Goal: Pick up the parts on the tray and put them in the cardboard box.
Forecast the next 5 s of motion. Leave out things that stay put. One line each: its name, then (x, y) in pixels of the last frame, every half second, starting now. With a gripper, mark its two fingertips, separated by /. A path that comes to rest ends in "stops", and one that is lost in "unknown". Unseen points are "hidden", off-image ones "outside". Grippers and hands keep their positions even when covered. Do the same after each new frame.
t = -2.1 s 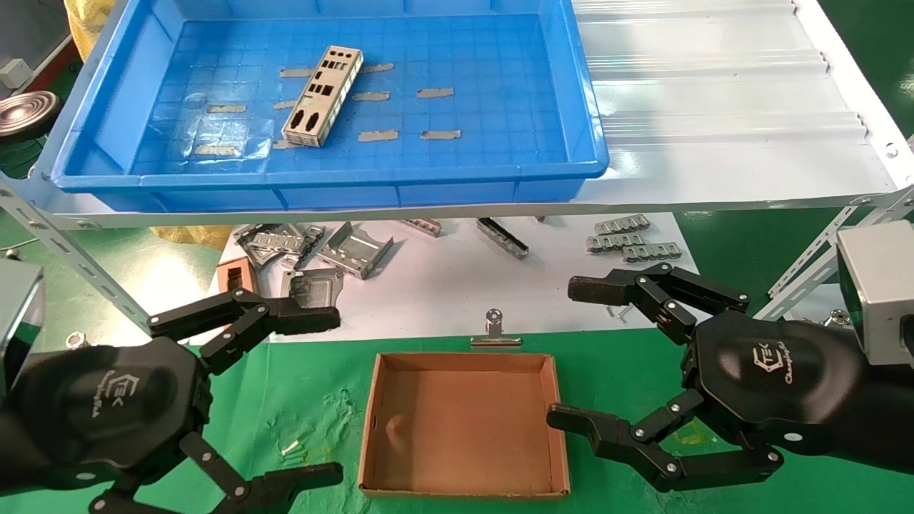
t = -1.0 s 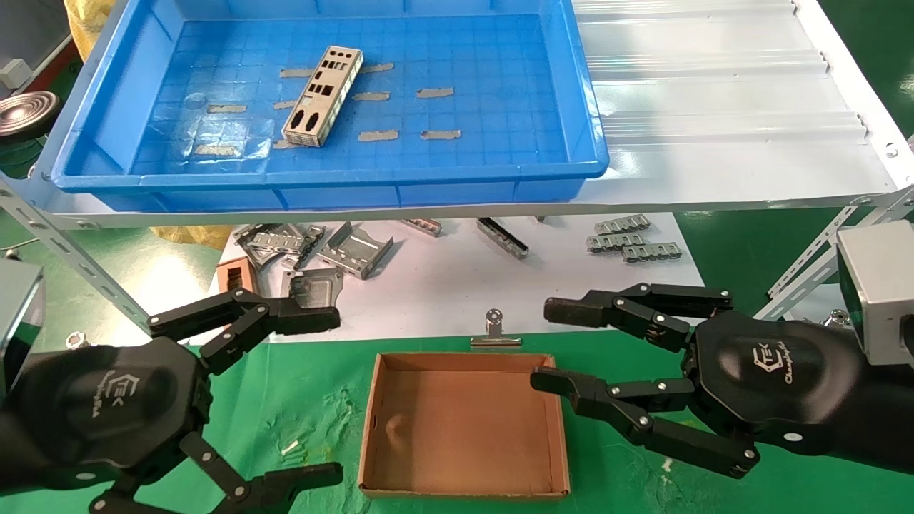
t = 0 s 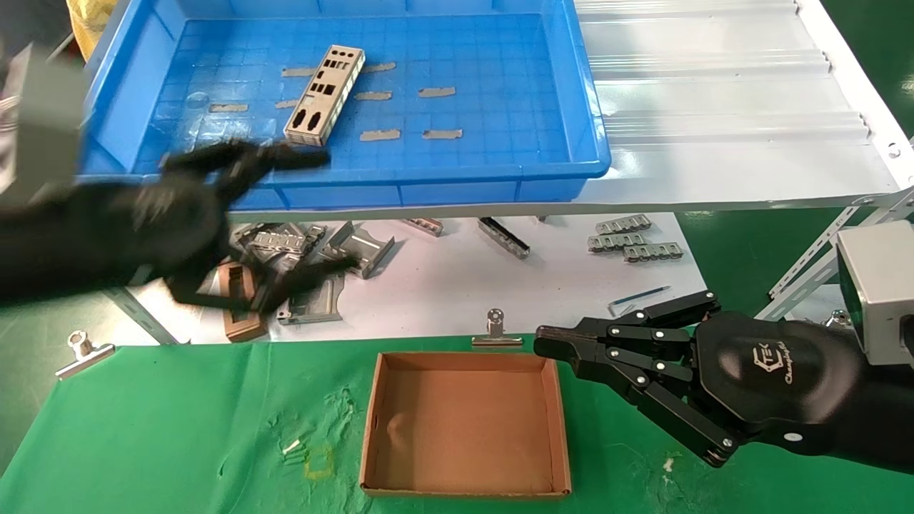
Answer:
metal I/O shield plate: (324, 93) (323, 94) (323, 94) (323, 94) (320, 93) (317, 90) (313, 87) (328, 80) (366, 122) (416, 221) (433, 297)
robot's left gripper: (352, 228)/(326, 151) (354, 91)/(313, 51) (338, 81)/(292, 52) (358, 89)/(314, 61) (357, 93)/(315, 65) (351, 84)/(319, 63) (344, 63)/(325, 50) (356, 47)/(340, 32) (384, 101)/(374, 77) (412, 306)/(411, 272) (452, 402)/(453, 375)
robot's right gripper: (536, 341)/(537, 335) (536, 341)/(537, 335) (536, 342)/(537, 334) (536, 358)/(541, 319) (545, 389)/(555, 297) (555, 409)/(567, 286) stops

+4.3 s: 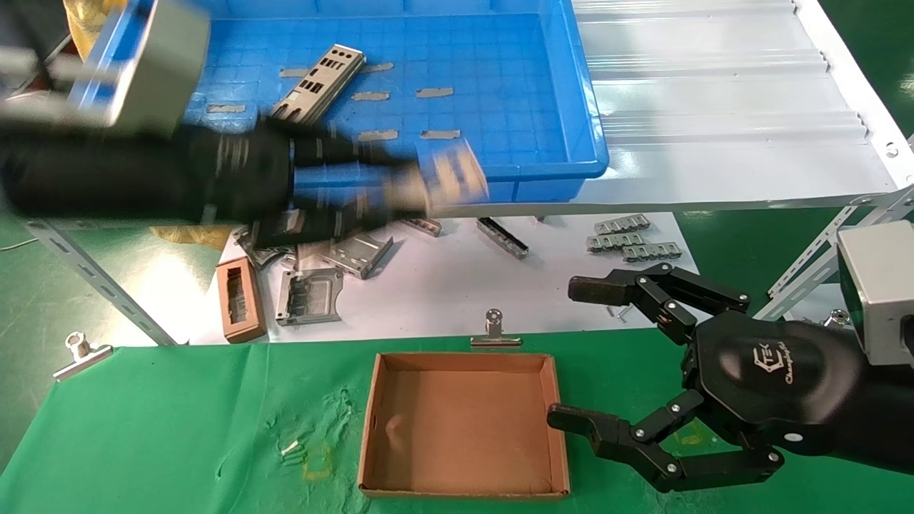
metal I/O shield plate: (408, 191) (426, 267) (444, 342) (458, 402) (458, 397) stops
robot's left gripper: (398, 200)/(394, 169) (436, 382)/(436, 352) (467, 413)/(469, 388) (476, 410)/(478, 386) (482, 428)/(486, 391) (490, 492)/(490, 418) (480, 490)/(478, 403) (455, 467)/(448, 375) (417, 450)/(409, 352) (370, 447)/(365, 337) (327, 461)/(327, 335)

